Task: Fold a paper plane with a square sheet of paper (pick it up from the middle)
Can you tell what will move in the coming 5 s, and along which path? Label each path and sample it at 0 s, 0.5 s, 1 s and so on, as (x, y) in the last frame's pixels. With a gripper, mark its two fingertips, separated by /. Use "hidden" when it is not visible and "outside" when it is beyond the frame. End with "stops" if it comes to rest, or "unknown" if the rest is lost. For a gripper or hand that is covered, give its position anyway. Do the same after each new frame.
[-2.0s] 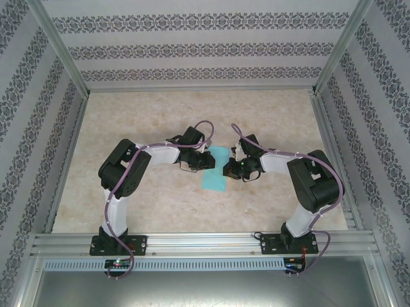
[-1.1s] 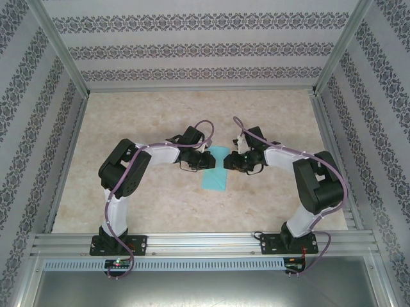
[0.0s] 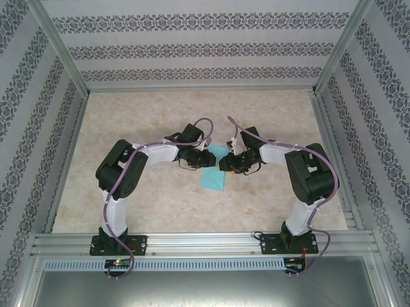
turquoise paper sheet: (214, 167) (213, 167) (213, 165) (210, 160) (207, 156) (209, 152) (213, 149) (213, 150) (212, 151) (213, 149) (215, 147)
robot's left gripper: (210, 165)/(215, 165) (201, 155)/(211, 155) (190, 168)/(203, 166) (194, 157)/(204, 151) (204, 151)/(211, 143) (208, 148)/(213, 141) (210, 151)/(215, 145) (211, 152)/(214, 149) (212, 152)/(213, 151) (212, 153)/(213, 152) (214, 149)/(215, 148)
robot's right gripper: (219, 170)/(223, 171) (216, 172)/(218, 172) (213, 167)/(213, 167) (213, 157)/(213, 157) (211, 152)/(211, 152) (214, 153)/(214, 153) (215, 153)/(215, 153) (215, 153)/(215, 153) (215, 152)/(215, 153) (220, 152)/(222, 155) (221, 154)/(225, 161)

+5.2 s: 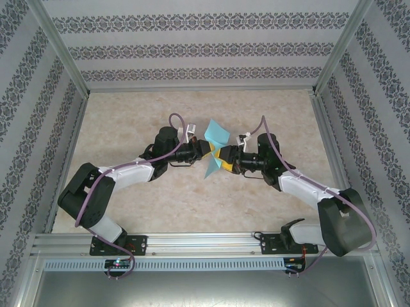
turquoise paper sheet: (215, 146) (215, 143) (217, 144) (245, 148) (234, 157) (222, 165) (215, 171) stops
robot's left gripper: (214, 149)/(215, 148) (214, 149)/(215, 147) (212, 150)/(216, 148) (199, 152)/(208, 147) (181, 163)/(190, 157) (177, 171)/(186, 165) (178, 173)/(187, 167) (201, 165)/(208, 164) (208, 170)/(214, 170) (206, 173)/(210, 174) (206, 174)/(210, 174)
robot's right gripper: (215, 155)/(219, 162) (216, 156)/(217, 159) (218, 158)/(218, 158) (243, 162)/(243, 162) (246, 171)/(246, 171) (212, 182)/(218, 180) (208, 176)/(217, 175) (228, 171)/(237, 172) (228, 173)/(237, 174) (228, 174)/(236, 176) (225, 176)/(233, 178)

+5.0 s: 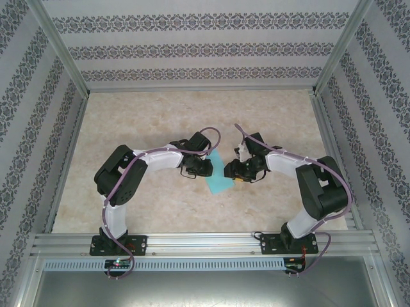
robot's left gripper: (206, 174)/(210, 174) (206, 174)/(210, 174) (206, 174)/(210, 174) (206, 174)/(210, 174) (206, 174)/(210, 174) (206, 174)/(210, 174) (207, 174)/(211, 175) (203, 168)/(207, 169) (199, 166)/(204, 167) stops
robot's right gripper: (225, 176)/(233, 178) (223, 175)/(230, 178) (222, 174)/(227, 176) (224, 179)/(227, 181) (226, 180)/(227, 181) (223, 178)/(223, 178) (217, 175)/(217, 176) (216, 176)/(216, 176) (215, 176)/(215, 176) stops

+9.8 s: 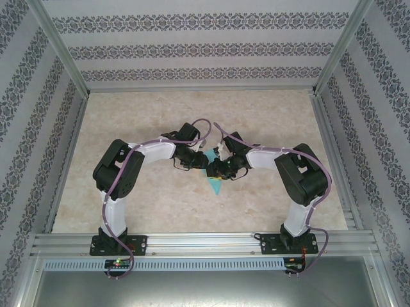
robot's left gripper: (201, 167)/(206, 167) (201, 167)/(207, 168) (202, 168)/(207, 168) (205, 178)/(206, 178) stops
robot's right gripper: (207, 176)/(211, 177) (208, 178)/(210, 179) (210, 178)/(210, 178) (210, 179)/(210, 179) (210, 179)/(210, 179) (210, 179)/(210, 179) (210, 178)/(210, 178) (211, 178)/(211, 178) (216, 175)/(216, 175) (220, 175)/(220, 175) (222, 170)/(222, 170)

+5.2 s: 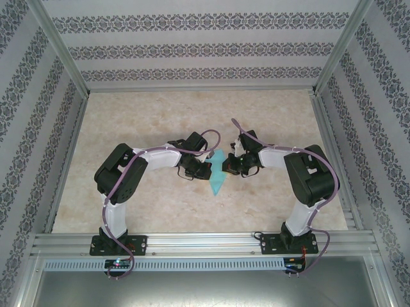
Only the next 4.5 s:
robot's right gripper: (223, 170)/(223, 170) (228, 169)/(228, 169) (236, 167)/(236, 167) (215, 177)/(215, 177) (217, 184)/(217, 184) (215, 185)/(215, 185) stops

